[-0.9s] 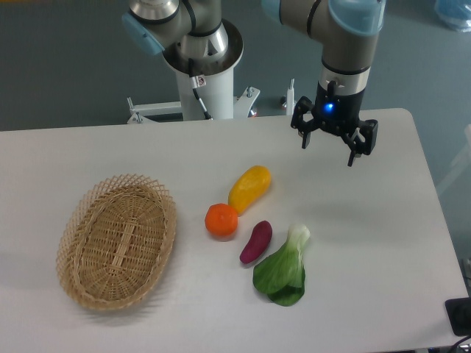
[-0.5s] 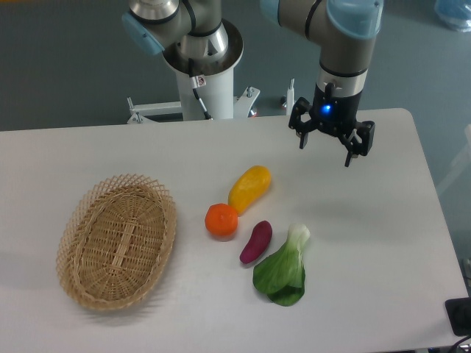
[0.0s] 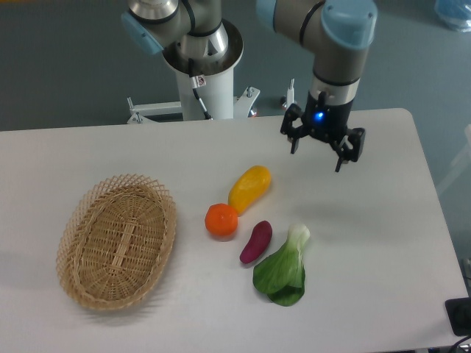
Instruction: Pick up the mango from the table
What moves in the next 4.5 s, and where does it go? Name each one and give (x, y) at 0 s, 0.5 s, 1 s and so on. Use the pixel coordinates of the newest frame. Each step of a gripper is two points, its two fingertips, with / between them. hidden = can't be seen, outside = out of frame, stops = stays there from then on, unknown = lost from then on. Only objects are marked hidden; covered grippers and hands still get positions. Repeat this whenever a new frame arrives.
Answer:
yellow mango: (249, 189) (249, 189) (249, 189) (249, 189) (249, 189) (249, 193) (270, 193) (293, 187) (310, 175) (312, 176)
gripper: (341, 165)/(300, 149) (299, 189)/(263, 172) (274, 188)/(242, 170) (269, 189)/(239, 169) (268, 192)/(238, 174) (262, 190)/(245, 180) (278, 193)/(262, 184) (309, 186)/(290, 178) (325, 172)/(304, 164) (327, 174)/(306, 165)

